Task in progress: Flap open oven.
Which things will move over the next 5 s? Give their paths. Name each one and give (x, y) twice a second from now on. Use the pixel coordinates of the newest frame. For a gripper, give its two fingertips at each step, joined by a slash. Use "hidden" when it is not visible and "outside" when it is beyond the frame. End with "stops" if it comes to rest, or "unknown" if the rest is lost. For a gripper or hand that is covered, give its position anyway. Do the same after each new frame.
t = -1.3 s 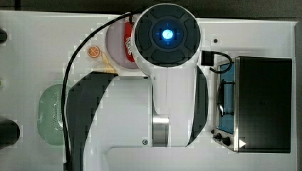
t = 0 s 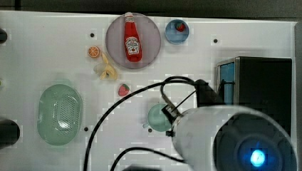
blue oven door with black handle: (226, 98) (226, 98) (226, 98) (226, 98) (226, 98) (226, 98) hidden hidden (201, 96) stops
gripper: (183, 132)/(176, 123) (209, 120)/(200, 114) (240, 105)/(231, 103) (240, 101)/(231, 100) (233, 102)/(226, 102) (235, 100)/(227, 100) (225, 95)/(217, 95) (197, 94)/(190, 95) (185, 99)/(180, 100) (183, 98)/(180, 99) (177, 91)/(173, 91)

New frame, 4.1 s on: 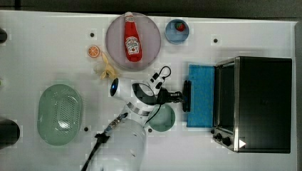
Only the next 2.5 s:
gripper: (184, 100)/(180, 101) (183, 98)/(179, 99) (175, 90)/(170, 90) (161, 77)/(155, 74) (170, 71)/(163, 66) (168, 83)/(162, 75)

